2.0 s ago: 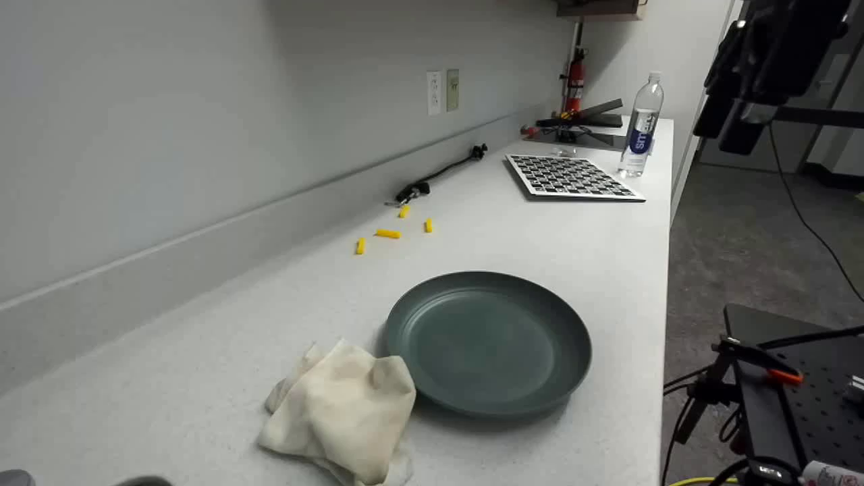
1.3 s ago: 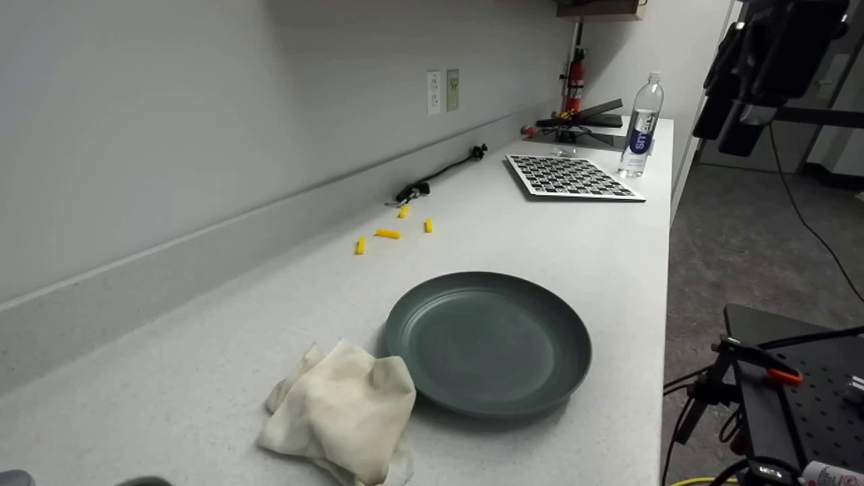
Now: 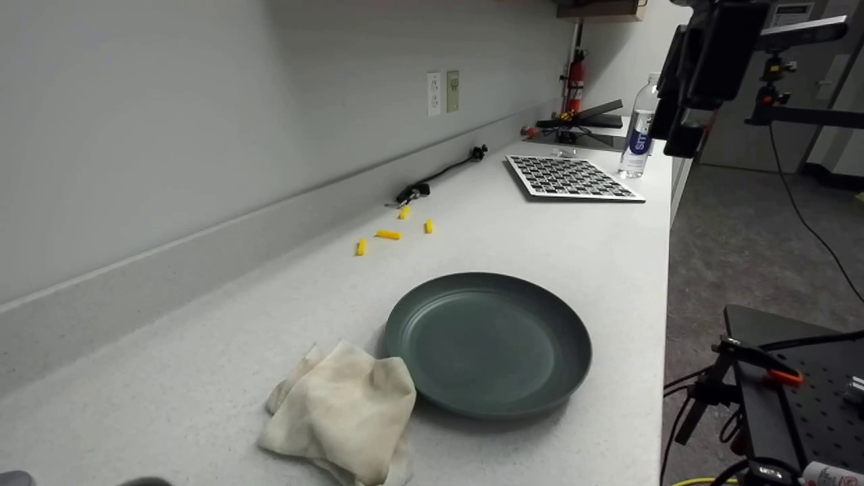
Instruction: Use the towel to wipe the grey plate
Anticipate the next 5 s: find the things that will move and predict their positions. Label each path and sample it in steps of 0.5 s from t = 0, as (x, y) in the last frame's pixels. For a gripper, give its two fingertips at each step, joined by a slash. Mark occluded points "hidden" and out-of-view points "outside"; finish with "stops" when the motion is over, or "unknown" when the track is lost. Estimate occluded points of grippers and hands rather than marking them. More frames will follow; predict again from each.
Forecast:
gripper: (660, 136)/(676, 152) (649, 141)/(663, 158) (591, 161)/(611, 190) (508, 197)/(536, 241) (504, 199)/(531, 244) (447, 213)/(473, 263) (359, 276)/(391, 334) (354, 352)/(386, 415) (339, 360)/(370, 420) (332, 374)/(359, 435) (336, 388)/(355, 439)

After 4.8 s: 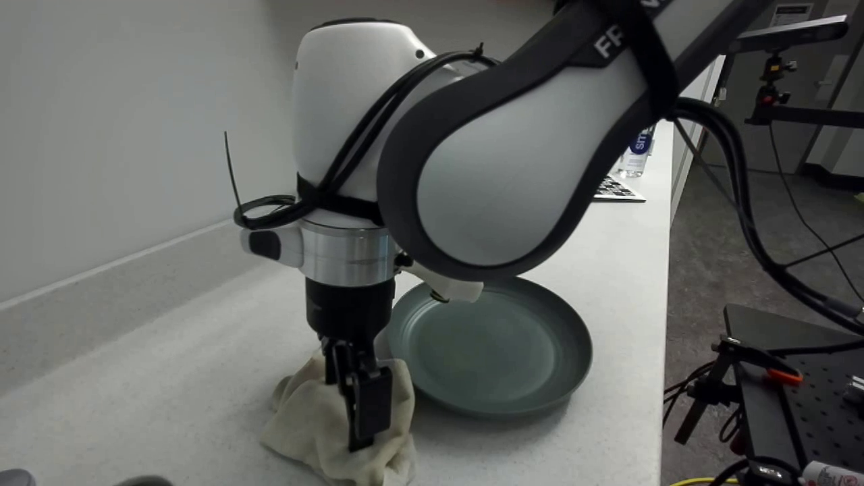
off-white towel: (340, 418) (326, 400) (312, 382) (356, 312) (400, 243) (439, 248) (454, 291) (439, 320) (428, 352) (470, 355) (516, 355)
gripper: (336, 382)/(360, 442) (326, 393)/(335, 424) (294, 349)/(295, 352) (289, 225)/(289, 227) (372, 148)/(372, 150) (440, 207)/(441, 209) (451, 260)/(452, 262) (415, 299)/(416, 301) (442, 342)/(443, 345) (512, 358)/(513, 361) (555, 321)/(557, 324)

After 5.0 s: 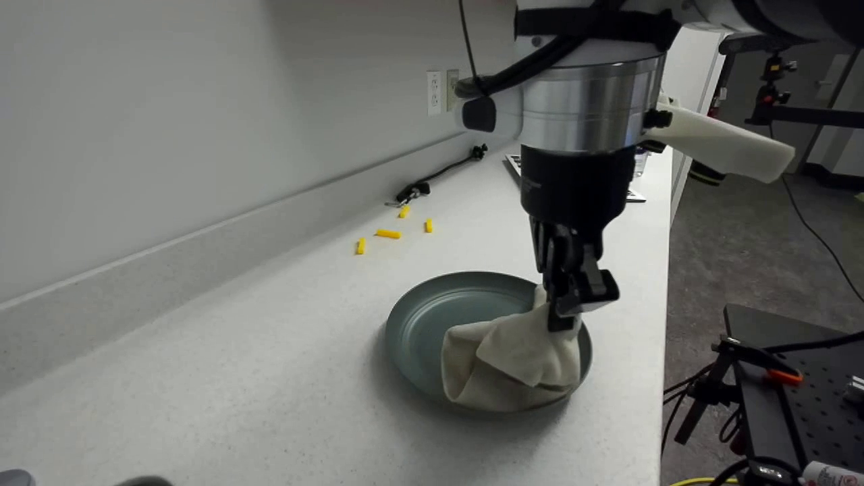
off-white towel: (516, 355) (522, 347) (502, 325) (479, 314) (477, 331) (475, 342) (471, 322) (467, 295) (480, 316) (481, 328) (477, 321)
gripper: (555, 321)/(557, 324) (559, 299)/(560, 302) (523, 270)/(522, 273) (489, 271)/(488, 274) (461, 293)/(459, 295) (460, 312)/(458, 315) (445, 285)/(443, 288) (451, 237)/(449, 239) (487, 293)/(485, 295) (454, 307)/(452, 309) (448, 268)/(446, 270)

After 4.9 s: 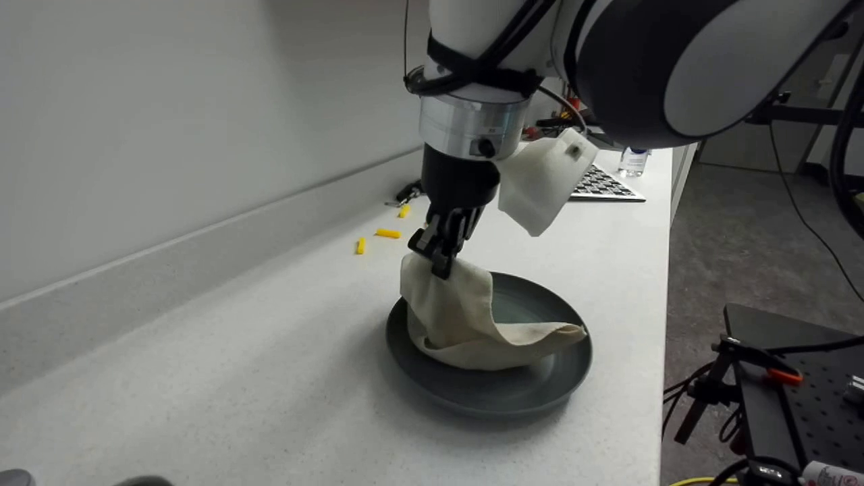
off-white towel: (475, 321) (490, 316) (491, 321) (490, 327) (466, 318) (376, 269) (286, 220) (249, 225) (274, 290) (298, 356) (300, 360)
gripper: (442, 272)/(440, 274) (494, 265)/(492, 267) (503, 283)/(501, 286) (484, 289)/(481, 291) (477, 293)/(475, 295) (406, 254)/(403, 255) (250, 97)/(245, 97) (236, 148)/(210, 152) (280, 170)/(200, 185) (352, 154)/(273, 182) (431, 127)/(368, 158)

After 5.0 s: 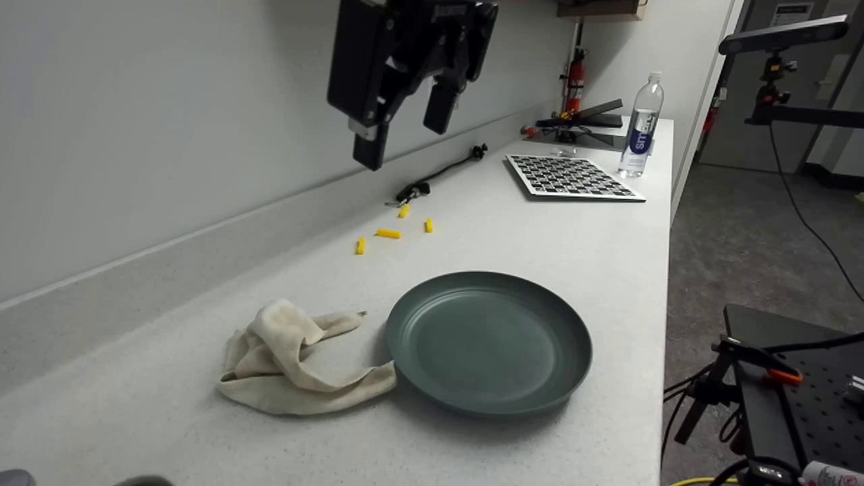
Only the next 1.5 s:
gripper: (431, 127)/(368, 158) (504, 101)/(455, 131) (535, 90)/(491, 118) (543, 88)/(499, 117)

